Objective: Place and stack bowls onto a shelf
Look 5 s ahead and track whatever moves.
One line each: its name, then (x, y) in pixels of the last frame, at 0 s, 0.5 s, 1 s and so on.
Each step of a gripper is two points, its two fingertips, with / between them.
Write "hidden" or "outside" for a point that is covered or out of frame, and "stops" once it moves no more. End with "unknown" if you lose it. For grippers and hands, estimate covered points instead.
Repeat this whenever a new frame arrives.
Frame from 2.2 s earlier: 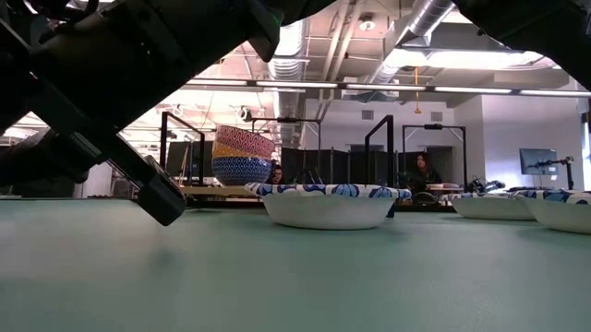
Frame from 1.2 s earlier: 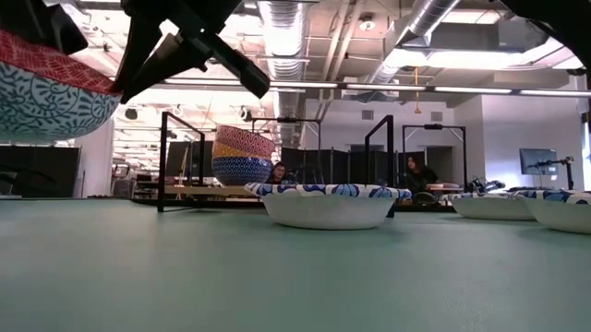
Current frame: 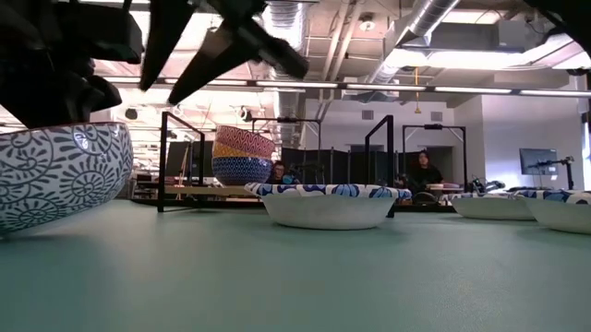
gray floral bowl with red interior: (55, 174) (86, 122) (145, 18) (188, 6) (226, 27) (264, 72) (248, 117) (238, 129) (244, 130) stops
robot's left gripper: (81, 168)/(81, 168) (130, 128)/(130, 128) (194, 22)/(194, 22) outside (243, 25)/(243, 25) (248, 75)/(248, 75) (233, 116)/(233, 116) (226, 125)/(227, 125) (229, 124)/(231, 123) (221, 124)/(229, 119) (224, 83)/(230, 77)
robot's right gripper: (161, 91)/(187, 105) outside/(250, 15) (283, 10)/(297, 22) outside/(327, 4) outside outside outside outside outside outside (344, 10)/(352, 16)

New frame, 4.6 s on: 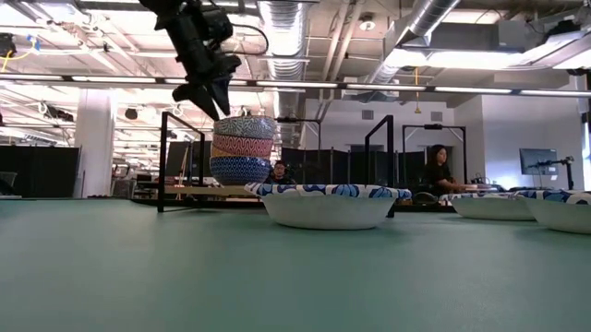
robot's left gripper: (219, 119)/(228, 114) (226, 76)/(232, 70) (209, 55)/(213, 47) (176, 68)/(181, 60) (191, 39)/(193, 27) (241, 5)/outside (266, 8)/outside (277, 15)/outside (276, 10)/outside (275, 29)/(273, 15) (279, 60)/(283, 47)
robot's right gripper: outside/(355, 3) (328, 16)/(336, 22) (270, 98)/(278, 103) (260, 114)/(268, 118) (287, 61)/(294, 67) (344, 30)/(351, 33) outside outside outside outside (435, 20)/(437, 25)

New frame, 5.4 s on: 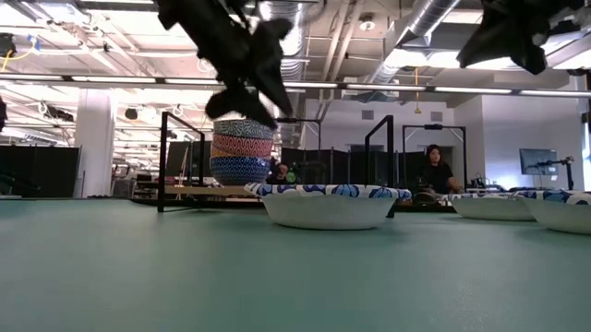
white paper bowl with blue rim: (328, 205) (328, 205) (330, 206) (332, 206) (338, 203) (352, 162) (322, 123) (320, 144) (320, 159) (320, 171) (320, 177)
robot's left gripper: (278, 128)/(290, 115) (269, 187)/(285, 179) (264, 186)/(272, 184) (279, 182)/(289, 177) (282, 199)/(286, 198) (317, 129)/(317, 129) (304, 96)/(304, 96) (305, 124)/(306, 124) (313, 140)/(314, 140) (312, 133)/(315, 134) (326, 82)/(330, 78)
robot's right gripper: (455, 60)/(458, 66) (459, 57)/(464, 73) (464, 66)/(474, 86) (462, 61)/(470, 80) (465, 77)/(474, 95) (496, 77)/(501, 98) (467, 67)/(476, 89) (417, 76)/(431, 95) (414, 70)/(428, 90) (423, 94)/(439, 109) (485, 149)/(509, 152)

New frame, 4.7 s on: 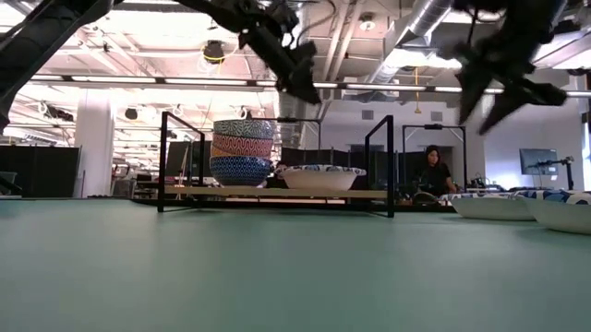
white paper bowl with blue rim: (499, 206) (499, 206) (499, 206) (498, 204) (491, 202) (469, 170) (433, 90) (403, 57) (360, 75) (340, 97) (327, 119)
robot's left gripper: (316, 104)/(321, 103) (325, 87)/(330, 82) (325, 88)/(330, 84) (327, 87)/(332, 83) (324, 92)/(329, 87) (338, 84)/(342, 76) (368, 59)/(374, 49) (367, 55)/(374, 51) (342, 65)/(342, 65) (302, 101)/(302, 101) (306, 119)/(306, 119)
robot's right gripper: (457, 129)/(477, 138) (511, 156)/(536, 156) (548, 188)/(578, 187) (553, 208)/(580, 207) (554, 209)/(557, 209) (504, 160)/(505, 160) (465, 71)/(465, 71) (434, 54)/(434, 54) (417, 49)/(427, 53) (407, 45)/(425, 55) (406, 43)/(424, 54)

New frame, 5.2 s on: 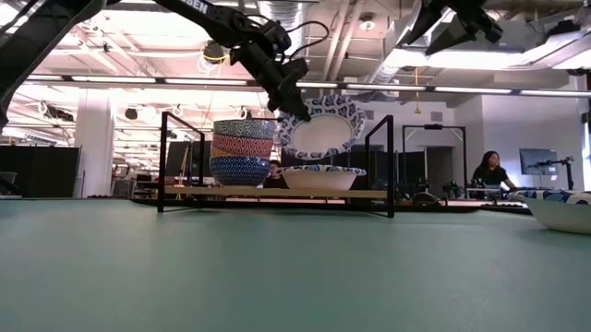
white paper bowl with blue rim: (321, 127) (321, 154) (321, 170) stops
white paper bowl with blue rim: (565, 211) (565, 211) (565, 211) (565, 211) (565, 211) (565, 211) (565, 211) (563, 210) (557, 208) (480, 161) (411, 107)
robot's left gripper: (310, 121)/(310, 121) (307, 135)/(311, 133) (295, 143)/(304, 140) (316, 93)/(323, 83) (343, 69)/(351, 56) (325, 50)/(332, 37) (287, 21)/(291, 4) (287, 29)/(290, 10) (284, 33)/(288, 14) (293, 37)/(296, 20) (342, 29)/(349, 9)
robot's right gripper: (405, 43)/(423, 54) (405, 41)/(423, 53) (412, 51)/(430, 62) (470, 111)/(489, 121) (550, 173)/(566, 177) (562, 177)/(571, 181) (579, 177)/(584, 181) (551, 198)/(560, 191) (560, 221)/(557, 214) (487, 164)/(489, 163) (415, 100)/(416, 100)

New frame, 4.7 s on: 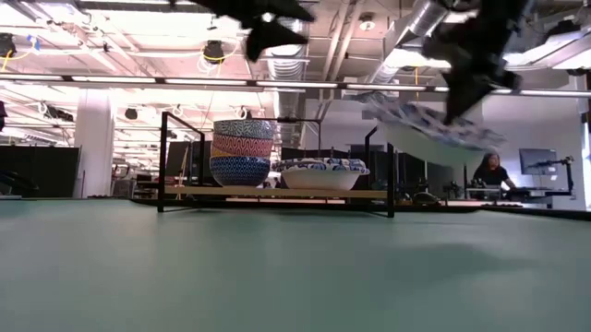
white paper bowl with blue rim: (431, 130) (398, 91) (377, 88) (352, 89) (332, 106) (329, 136) (327, 154) (325, 161) stops
robot's left gripper: (310, 41)/(315, 22) (343, 47)/(352, 33) (341, 60)/(348, 52) (333, 70)/(333, 70) (308, 80)/(308, 80) (315, 130)/(315, 130) (297, 144)/(304, 139) (295, 137)/(304, 131) (304, 51)/(310, 43) (311, 43)/(317, 34) (309, 45)/(316, 34)
robot's right gripper: (445, 128)/(445, 128) (407, 92)/(408, 93) (392, 79)/(393, 80) (381, 71)/(384, 74) (381, 70)/(391, 77) (387, 74)/(398, 82) (396, 80)/(407, 88) (486, 93)/(492, 100) outside outside outside

